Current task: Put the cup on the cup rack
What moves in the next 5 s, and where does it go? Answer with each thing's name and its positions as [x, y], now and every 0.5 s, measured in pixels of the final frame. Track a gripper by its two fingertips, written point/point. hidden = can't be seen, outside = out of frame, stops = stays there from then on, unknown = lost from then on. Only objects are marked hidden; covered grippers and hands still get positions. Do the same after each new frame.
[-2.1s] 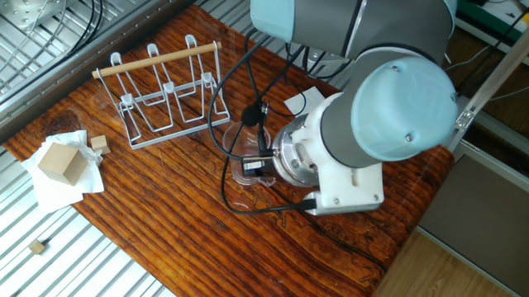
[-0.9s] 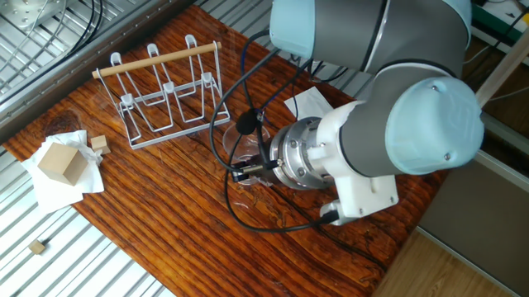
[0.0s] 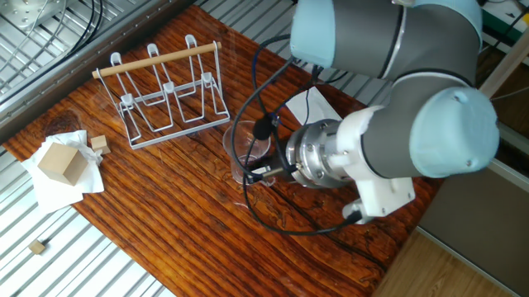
gripper: [255, 164]/[254, 164] [260, 162]/[260, 162] [272, 161]/[271, 162] [278, 151]/[277, 152] [271, 145]/[271, 146] [262, 144]/[262, 144] [263, 143]/[262, 143] [267, 145]/[267, 145] [271, 144]/[267, 148] [275, 145]/[267, 153] [278, 147]/[266, 159]

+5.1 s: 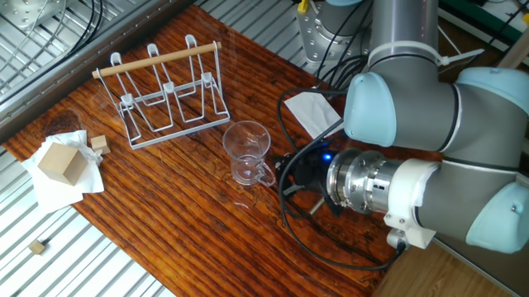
gripper: [279, 147]/[266, 160] [282, 150]/[265, 169] [283, 152]/[262, 175] [285, 154]/[260, 183] [287, 156]/[259, 189] [287, 159]/[260, 193] [285, 162]/[260, 189] stops

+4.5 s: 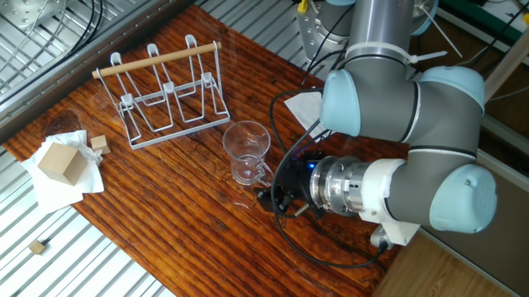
gripper: [285, 164]/[259, 189] [282, 162]/[257, 187] [282, 161]/[257, 185] [281, 161]/[257, 184] [280, 163]/[258, 183] [279, 163]/[259, 182] [280, 165]/[260, 183] [280, 165]/[260, 182] [280, 164]/[261, 181] [278, 158]/[259, 175] [278, 155]/[258, 173]

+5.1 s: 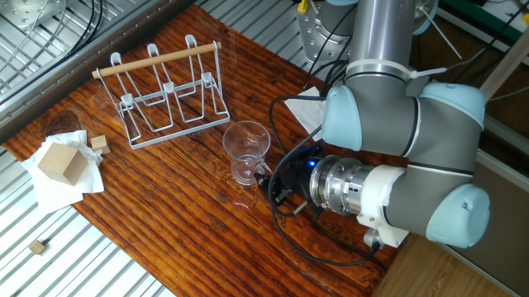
clear plastic cup with handle: [247, 153] [247, 153] [247, 153] [247, 153] [247, 153] [249, 154] [253, 151] [251, 153] [249, 158] [248, 170] [250, 190]
gripper: [277, 154]/[258, 173] [276, 152]/[256, 171] [277, 156]/[257, 174] [276, 158]/[257, 176] [276, 160]/[258, 176] [270, 163]/[263, 169] [265, 163]/[265, 163] [261, 165]/[261, 165] [259, 172]/[259, 173] [258, 185]/[258, 185] [251, 187]/[251, 187]

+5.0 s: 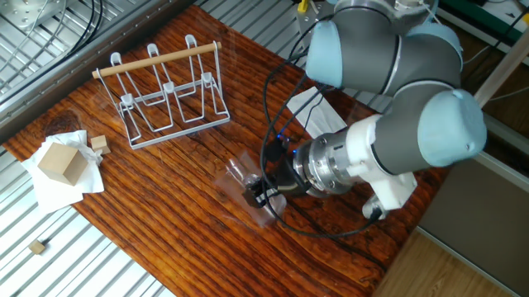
clear plastic cup with handle: [250, 190] [251, 192] [250, 190] [249, 188] [250, 191] [251, 190] [252, 189] [254, 188] [258, 194] [263, 200] [263, 196]
gripper: [251, 187]/[251, 187] [249, 185]/[249, 185] [246, 182]/[246, 182] [244, 178]/[243, 179] [245, 180]/[245, 180] [245, 179]/[245, 179] [246, 177]/[246, 177] [248, 175]/[248, 175] [252, 181]/[252, 181] [260, 186]/[259, 186] [259, 182]/[258, 182]

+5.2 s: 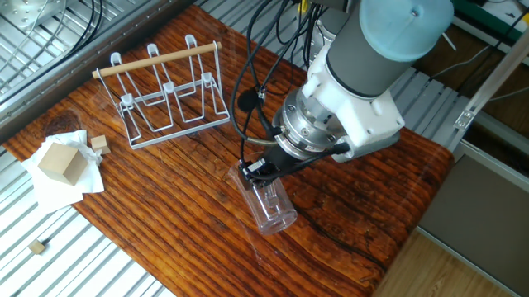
clear plastic cup with handle: [262, 195] [264, 194] [265, 192] [263, 179] [257, 162] [250, 153] [245, 151] [238, 161] [234, 174] [241, 181] [249, 182]
gripper: [259, 182]/[258, 182] [260, 180]/[260, 180] [261, 179]/[260, 179] [259, 163]/[258, 163] [253, 146]/[252, 146] [250, 137]/[250, 137] [243, 135]/[243, 136] [234, 147]/[234, 147] [234, 160]/[233, 160] [240, 169]/[239, 169] [248, 166]/[247, 167]

